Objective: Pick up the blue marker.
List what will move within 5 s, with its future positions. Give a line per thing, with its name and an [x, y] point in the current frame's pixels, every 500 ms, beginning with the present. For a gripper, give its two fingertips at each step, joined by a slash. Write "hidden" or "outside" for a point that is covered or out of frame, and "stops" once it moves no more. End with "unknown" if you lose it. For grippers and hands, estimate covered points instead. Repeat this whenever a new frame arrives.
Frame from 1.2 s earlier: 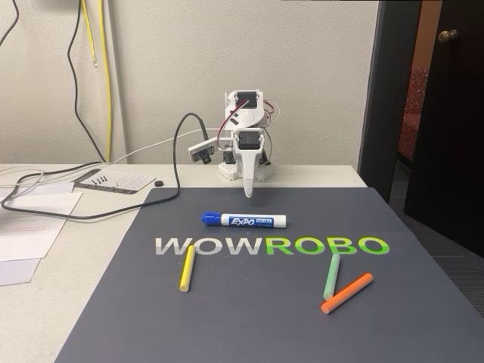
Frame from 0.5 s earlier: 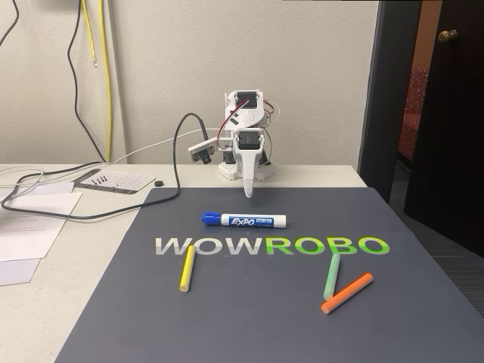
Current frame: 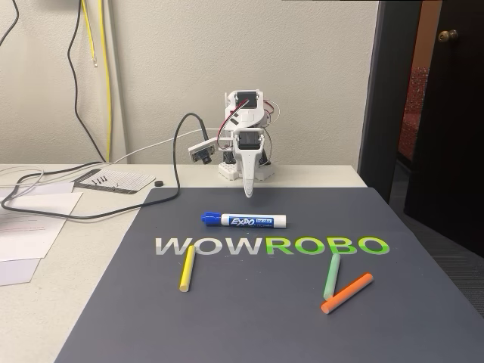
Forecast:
blue Expo marker: [244, 220] [244, 220] [244, 220] [244, 220] [244, 220] [244, 220] [244, 220] [244, 220] [244, 220] [245, 216] [247, 210]
gripper: [248, 197]/[248, 196] [248, 197]/[248, 196] [248, 196]/[248, 196] [246, 195]/[245, 193] [246, 192]/[246, 192] [247, 205]/[247, 205] [246, 209]/[245, 211] [247, 217]/[245, 224] [247, 220]/[244, 231] [250, 220]/[248, 225] [253, 215]/[252, 218]

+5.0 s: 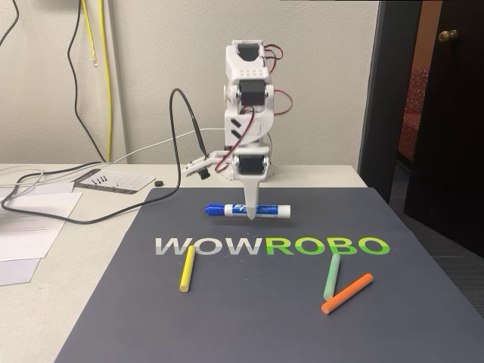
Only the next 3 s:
blue Expo marker: [247, 210] [256, 188] [255, 149] [255, 110] [254, 98] [254, 104] [253, 108]
gripper: [253, 215]/[252, 218] [262, 194]/[261, 193] [262, 141]/[261, 135] [253, 97]/[252, 88] [262, 111]/[262, 105] [261, 125]/[260, 118] [255, 120]/[254, 113]

